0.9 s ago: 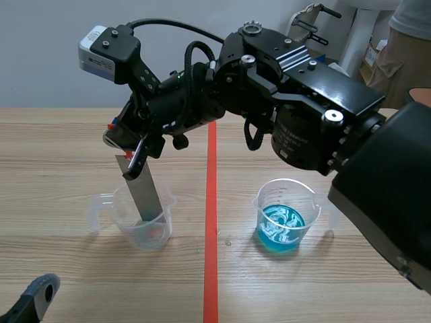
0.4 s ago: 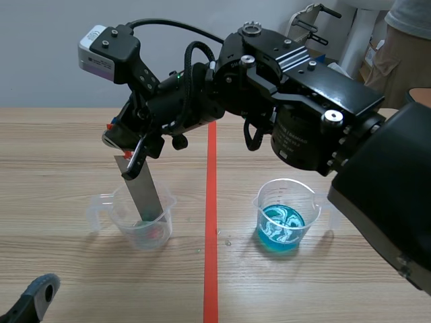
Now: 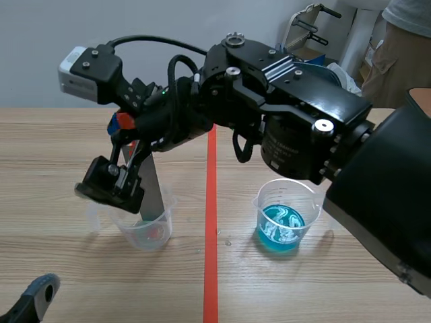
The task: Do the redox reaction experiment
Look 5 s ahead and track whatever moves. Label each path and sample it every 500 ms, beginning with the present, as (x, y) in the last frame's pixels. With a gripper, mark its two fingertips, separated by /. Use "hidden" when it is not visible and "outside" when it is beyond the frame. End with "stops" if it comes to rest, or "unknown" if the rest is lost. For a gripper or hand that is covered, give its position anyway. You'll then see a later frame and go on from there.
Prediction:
metal strip with red tape: (145, 180) (131, 230) (129, 225) stops
robot's right gripper: (83, 185)/(113, 132) (44, 227)/(77, 164) (29, 220)/(66, 157) (31, 217)/(68, 155) (31, 217)/(68, 155) (31, 217)/(68, 155) (31, 217)/(68, 155) (31, 217)/(68, 155) (31, 217)/(68, 155) (34, 212)/(72, 151) (71, 170)/(118, 125)

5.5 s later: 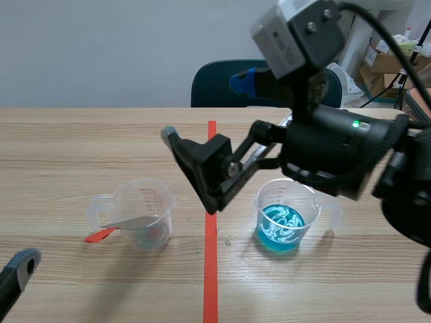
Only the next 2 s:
robot's left gripper: outside/(26, 251) outside/(49, 179) (50, 106)/(108, 166) (67, 104)/(130, 159) (67, 104)/(130, 159)
robot's right gripper: (176, 131)/(238, 87) (201, 174)/(283, 111) (237, 160)/(313, 102) (239, 168)/(314, 110) (240, 171)/(314, 113)

